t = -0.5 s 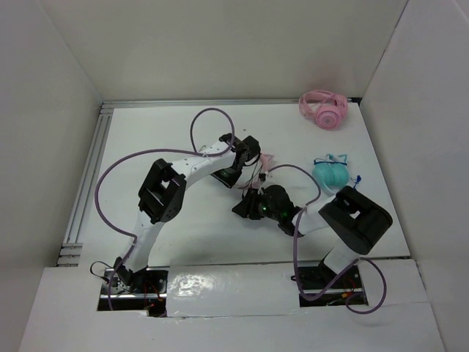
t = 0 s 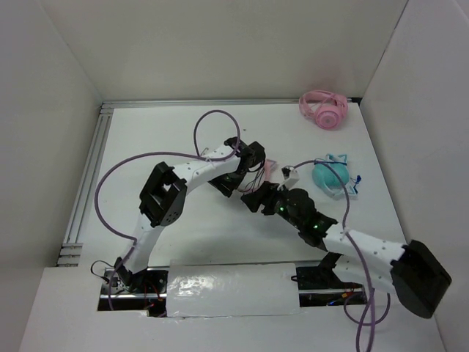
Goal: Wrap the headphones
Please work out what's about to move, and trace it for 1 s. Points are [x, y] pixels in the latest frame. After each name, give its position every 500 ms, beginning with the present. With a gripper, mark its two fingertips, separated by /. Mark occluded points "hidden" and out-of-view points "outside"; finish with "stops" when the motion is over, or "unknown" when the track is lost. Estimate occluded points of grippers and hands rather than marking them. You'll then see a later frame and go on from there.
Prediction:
robot's left gripper: [224, 195]/[233, 183] [220, 176]/[241, 161] [167, 226]/[188, 215]
robot's right gripper: [242, 196]/[256, 197] [282, 177]/[298, 185] [308, 175]/[324, 189]

